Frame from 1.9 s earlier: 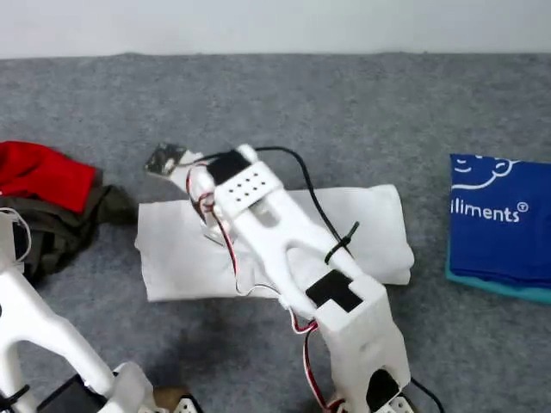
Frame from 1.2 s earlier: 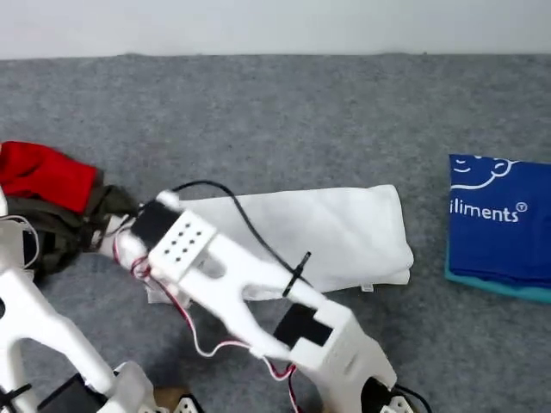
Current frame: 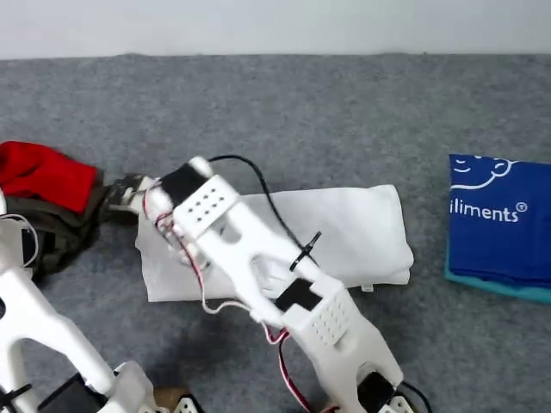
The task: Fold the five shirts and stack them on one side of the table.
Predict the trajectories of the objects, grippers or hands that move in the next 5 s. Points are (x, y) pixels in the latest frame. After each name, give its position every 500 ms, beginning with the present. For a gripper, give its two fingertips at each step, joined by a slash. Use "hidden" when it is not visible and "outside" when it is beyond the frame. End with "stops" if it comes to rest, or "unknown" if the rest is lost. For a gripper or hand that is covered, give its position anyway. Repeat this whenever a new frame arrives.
left gripper: (21, 280)/(11, 280) (21, 280)/(11, 280) (21, 280)/(11, 280) (21, 280)/(11, 280) (24, 281)/(15, 281) (26, 282)/(16, 282) (26, 282)/(16, 282) (26, 282)/(16, 282) (25, 281)/(15, 281) (29, 281)/(19, 281) (44, 277)/(35, 277)
right gripper: (205, 268)/(211, 261) (193, 241)/(199, 234) (198, 253)/(204, 246) (202, 264)/(208, 258) (201, 248)/(208, 242) (222, 261)/(229, 254) (252, 278)/(259, 273) (294, 268)/(304, 263) (346, 246)/(360, 243) (379, 251)/(401, 246) (384, 253)/(393, 251)

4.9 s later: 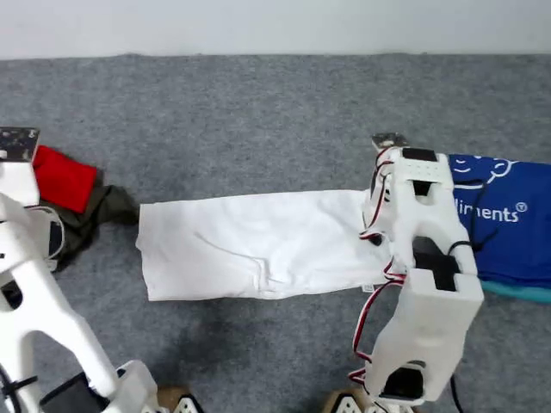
white shirt: (272, 244) (272, 244) (246, 244) (232, 245) (218, 246) (209, 247) stops
left gripper: (44, 277)/(34, 277) (45, 277)/(35, 277) (10, 286)/(2, 286) outside outside outside outside outside outside outside outside
right gripper: (385, 255)/(393, 253) (382, 245)/(391, 244) (312, 225)/(320, 222) (258, 230)/(266, 226) (204, 235)/(212, 230) (170, 246)/(177, 238) (163, 264)/(172, 253) (157, 283)/(166, 268) (170, 226)/(184, 211) (183, 208)/(196, 194) (149, 239)/(161, 219)

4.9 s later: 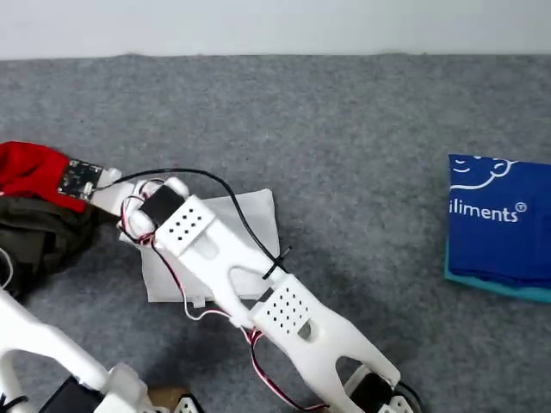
right gripper: (148, 240)/(159, 221) (155, 232)/(165, 213) (162, 225)/(172, 205) (169, 219)/(178, 199) (178, 223)/(188, 204) (165, 222)/(174, 205) (189, 229)/(198, 216) (206, 256)/(216, 246) (211, 263)/(224, 253) (220, 262)/(234, 252) (236, 271)/(248, 262)

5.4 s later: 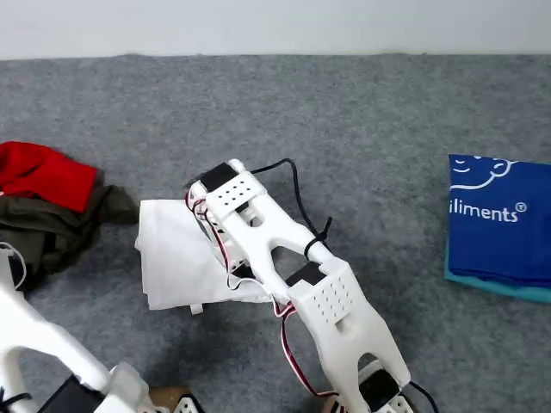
white shirt: (209, 251) (232, 256) (300, 250) (293, 217) (292, 217) (292, 217) (291, 217) (291, 217) (291, 217) (288, 213) (286, 214)
left gripper: (9, 301)/(1, 301) (9, 301)/(1, 301) (8, 299)/(1, 299) (17, 291)/(8, 291) (22, 291)/(12, 291) (26, 291)/(16, 291) (30, 291)/(21, 291) (30, 289)/(21, 289) (34, 284)/(24, 282) stops
right gripper: (248, 278)/(258, 270) (275, 277)/(284, 270) (358, 240)/(364, 231) (350, 202)/(356, 188) (333, 223)/(344, 210) (317, 245)/(333, 232) (300, 266)/(322, 254) (301, 252)/(329, 241) (306, 232)/(343, 237) (313, 229)/(330, 232) (313, 231)/(323, 230)

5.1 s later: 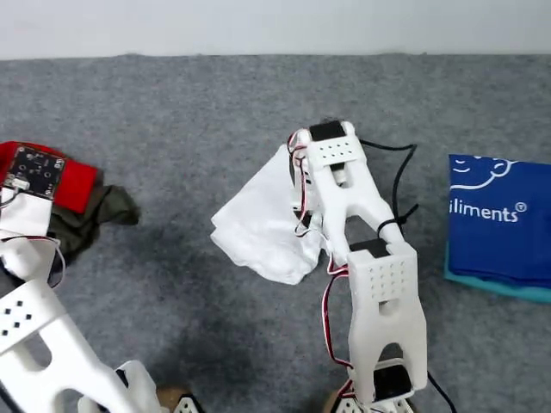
white shirt: (286, 214) (351, 205) (416, 195) (480, 185) (492, 195) (502, 204) (505, 210) (507, 216) stops
left gripper: (34, 283)/(24, 281) (34, 283)/(24, 281) (34, 283)/(24, 281) (34, 283)/(24, 281) (35, 287)/(26, 285) (37, 290)/(28, 288) (38, 291)/(28, 289) (38, 291)/(29, 290) (39, 292)/(30, 290) (40, 293)/(30, 292) (44, 293)/(34, 292)
right gripper: (313, 231)/(322, 230) (369, 217)/(378, 217) (426, 202)/(434, 203) (482, 188)/(491, 190) (509, 194)/(518, 197) (530, 202)/(539, 207) (530, 219)/(542, 228) (529, 237)/(545, 249) (519, 242)/(537, 255) (494, 229)/(512, 240) (477, 215)/(494, 223)

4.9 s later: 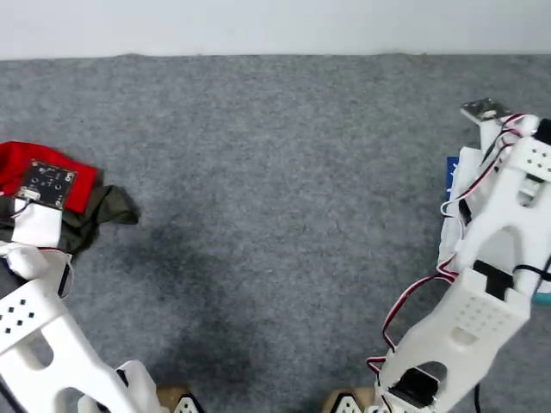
dark olive shirt: (50, 229) (50, 229) (50, 229) (50, 226) (52, 220) (53, 214) (94, 221) (162, 236) (158, 244) stops
left gripper: (40, 294)/(31, 293) (53, 287)/(41, 287) (53, 275)/(33, 274) (47, 254)/(21, 252) (49, 231)/(30, 230) (51, 209)/(39, 207) (100, 205)/(92, 202) (182, 215)/(174, 210) (151, 255)/(128, 243) (192, 277)/(172, 263) (218, 286)/(203, 277)
right gripper: (474, 219)/(492, 228) (469, 228)/(483, 234) (443, 279)/(455, 284) (435, 305)/(445, 310) (437, 305)/(447, 309) (439, 305)/(449, 309) (440, 305)/(450, 309) (440, 305)/(450, 309) (440, 305)/(450, 309) (439, 307)/(449, 311) (433, 315)/(444, 319)

